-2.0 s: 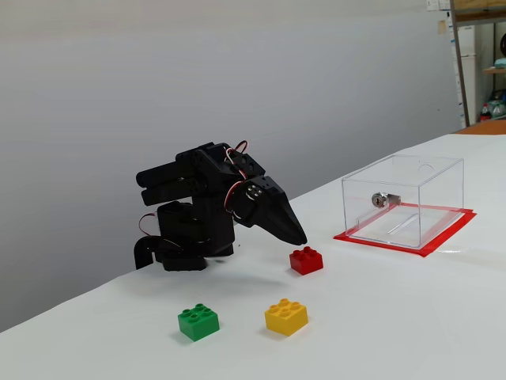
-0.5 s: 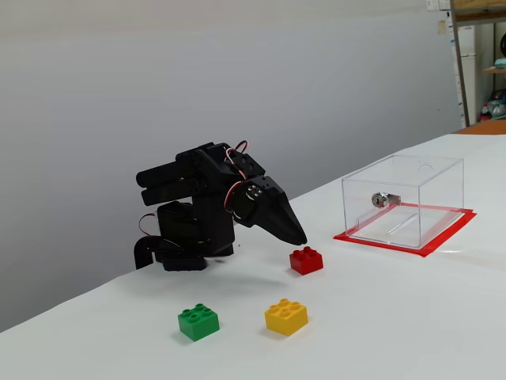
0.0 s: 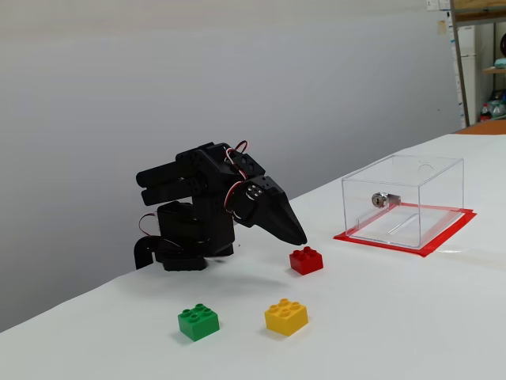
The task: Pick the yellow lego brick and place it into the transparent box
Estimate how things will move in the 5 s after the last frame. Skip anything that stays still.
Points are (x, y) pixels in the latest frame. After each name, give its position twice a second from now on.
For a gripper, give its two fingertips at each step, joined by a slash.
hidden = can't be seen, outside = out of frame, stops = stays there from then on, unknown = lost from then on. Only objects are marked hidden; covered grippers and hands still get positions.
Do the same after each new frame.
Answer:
gripper: (297, 259)/(297, 259) (297, 259)/(297, 259) (297, 259)/(297, 260) (302, 226)/(302, 226) (280, 218)/(279, 218) (257, 239)/(234, 242) (277, 260)/(258, 265) (288, 269)/(270, 276) (276, 281)/(238, 294) (286, 285)/(249, 302) (292, 294)/(259, 313)

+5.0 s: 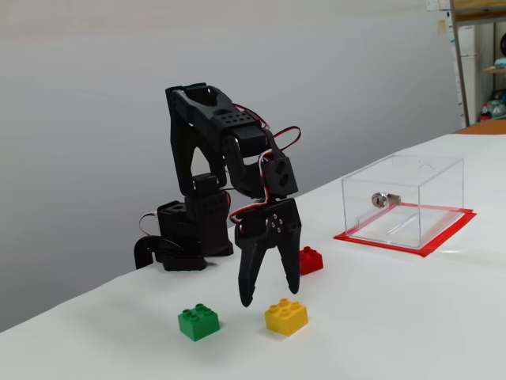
yellow lego brick: (286, 317) (286, 317) (286, 317) (286, 317) (287, 317) (289, 315) (289, 315) (336, 226) (367, 152) (388, 120) (395, 128)
gripper: (292, 294)/(259, 313) (285, 300)/(251, 320) (293, 310)/(259, 331) (292, 315)/(258, 337) (293, 317)/(279, 326) (293, 317)/(280, 325) (293, 316)/(282, 324) (338, 235)/(333, 239) (375, 137)/(379, 135) (385, 123)/(393, 121) (387, 123)/(396, 120)

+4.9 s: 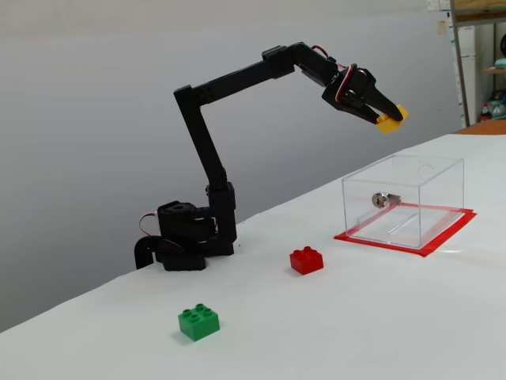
yellow lego brick: (392, 119) (411, 186) (400, 213) stops
gripper: (387, 123)/(396, 120) (390, 122)/(406, 117) (391, 122)/(408, 117) (389, 104)/(391, 103) (342, 133)/(342, 133) (297, 211)/(297, 211) (301, 240)/(301, 240) (304, 246)/(304, 247) (303, 252)/(303, 253) (301, 256)/(301, 257) (301, 256)/(301, 257)

